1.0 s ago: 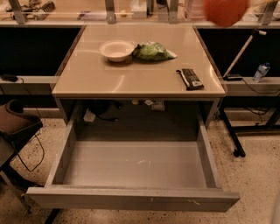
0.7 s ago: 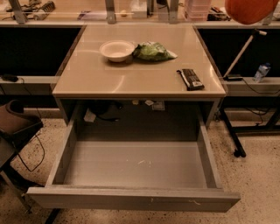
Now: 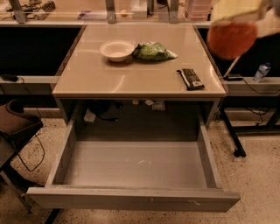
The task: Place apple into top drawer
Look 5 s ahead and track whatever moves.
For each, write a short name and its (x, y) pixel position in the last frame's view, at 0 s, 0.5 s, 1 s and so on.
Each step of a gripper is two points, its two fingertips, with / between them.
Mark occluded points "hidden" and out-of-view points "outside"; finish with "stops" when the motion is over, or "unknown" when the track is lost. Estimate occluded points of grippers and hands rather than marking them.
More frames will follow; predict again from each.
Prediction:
red apple: (232, 39) (214, 52) (197, 65) (185, 73) (184, 71) (180, 76) (181, 77) (173, 110) (168, 126) (164, 133) (161, 140)
robot gripper with yellow fingers: (213, 21)/(245, 34) (195, 38)/(227, 47) (178, 54)/(210, 60) (166, 65)/(197, 68) (165, 63)/(196, 66) (164, 69)/(191, 72) (165, 70)/(192, 73) (159, 102)/(186, 107) (155, 118)/(181, 124) (151, 125)/(177, 131) (148, 132)/(173, 139)

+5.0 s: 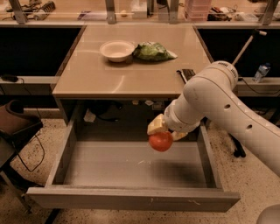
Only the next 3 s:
red apple: (161, 140) (160, 143) (159, 146) (160, 147) (161, 147) (164, 149) (164, 154)
robot gripper with yellow fingers: (148, 132)/(173, 139) (148, 135)/(171, 142) (147, 139)/(170, 146) (148, 139)/(171, 146) (150, 140)/(173, 147) (149, 138)/(180, 148) (139, 132)/(192, 149)

